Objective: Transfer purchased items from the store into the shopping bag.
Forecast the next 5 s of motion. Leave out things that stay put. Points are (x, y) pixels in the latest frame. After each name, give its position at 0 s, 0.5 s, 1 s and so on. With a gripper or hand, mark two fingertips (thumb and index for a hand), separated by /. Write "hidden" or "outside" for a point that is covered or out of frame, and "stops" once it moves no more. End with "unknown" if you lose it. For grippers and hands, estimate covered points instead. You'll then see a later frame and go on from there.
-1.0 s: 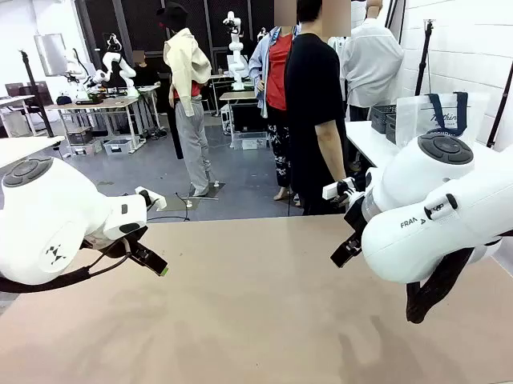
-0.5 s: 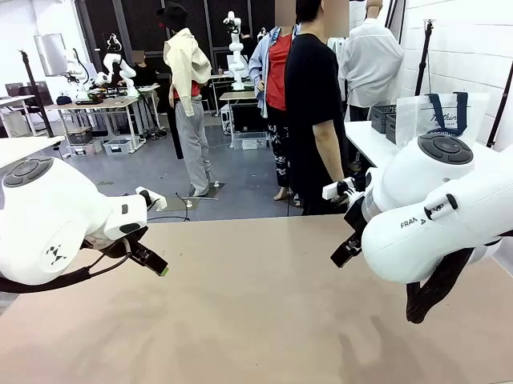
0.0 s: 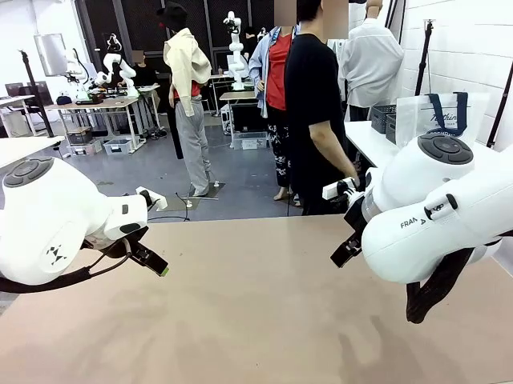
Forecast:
white tote bag with navy handles: (442, 129) (442, 129) (442, 128) (429, 120) (413, 109) (378, 120) (314, 167) (282, 202) (271, 230) (269, 236) (269, 236)
hand on the left: (361, 185)/(358, 193) (396, 144)/(395, 151) (401, 133)/(400, 142) (385, 125)/(384, 135) (365, 116)/(364, 127) (335, 122)/(333, 134) (293, 151)/(291, 162) (267, 176)/(265, 187) (251, 198)/(248, 210) (247, 202)/(244, 214) (244, 209)/(240, 219)
hand on the right: outside outside outside outside outside outside (314, 196)/(320, 209) (309, 209)/(314, 224) (300, 231)/(304, 249) (300, 234)/(304, 251) (332, 204)/(336, 215)

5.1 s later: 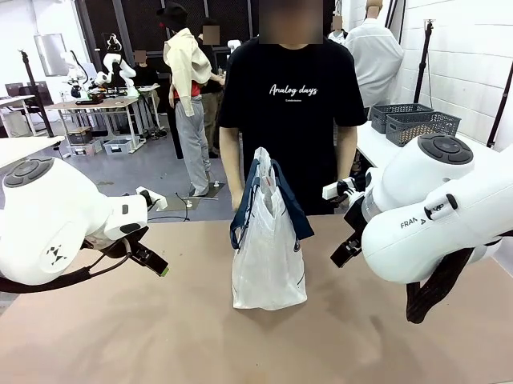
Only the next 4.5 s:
dark gray plastic basket: (422, 129) hidden hidden (422, 129) (422, 129) (422, 129) (422, 129) (422, 129) (430, 111) (432, 96)
hand on the left: (243, 210)/(239, 220) (246, 213)/(242, 223) (249, 215)/(245, 225) outside (360, 190)/(354, 198) (365, 190)/(358, 198) (369, 190)/(361, 199) (368, 190)/(360, 199) (365, 190)/(358, 199) (354, 193)/(347, 202)
hand on the right: (338, 198)/(342, 208) outside outside outside outside (392, 117)/(390, 132) (398, 118)/(395, 137) (398, 117)/(396, 135) (400, 104)/(400, 122) (397, 90)/(397, 108)
robot's left gripper: (165, 274)/(139, 259) (169, 269)/(143, 255) (176, 236)/(152, 229) (188, 191)/(161, 192) (192, 188)/(164, 190) (203, 172)/(171, 183) (240, 164)/(205, 182) (242, 163)/(207, 181) (257, 169)/(221, 188) (261, 175)/(225, 194)
robot's right gripper: (363, 245)/(336, 265) (347, 249)/(319, 266) (350, 228)/(321, 243) (350, 167)/(318, 178) (347, 155)/(314, 165) (343, 150)/(307, 154) (328, 155)/(291, 153) (326, 154)/(290, 152) (311, 166)/(275, 161) (306, 167)/(272, 160)

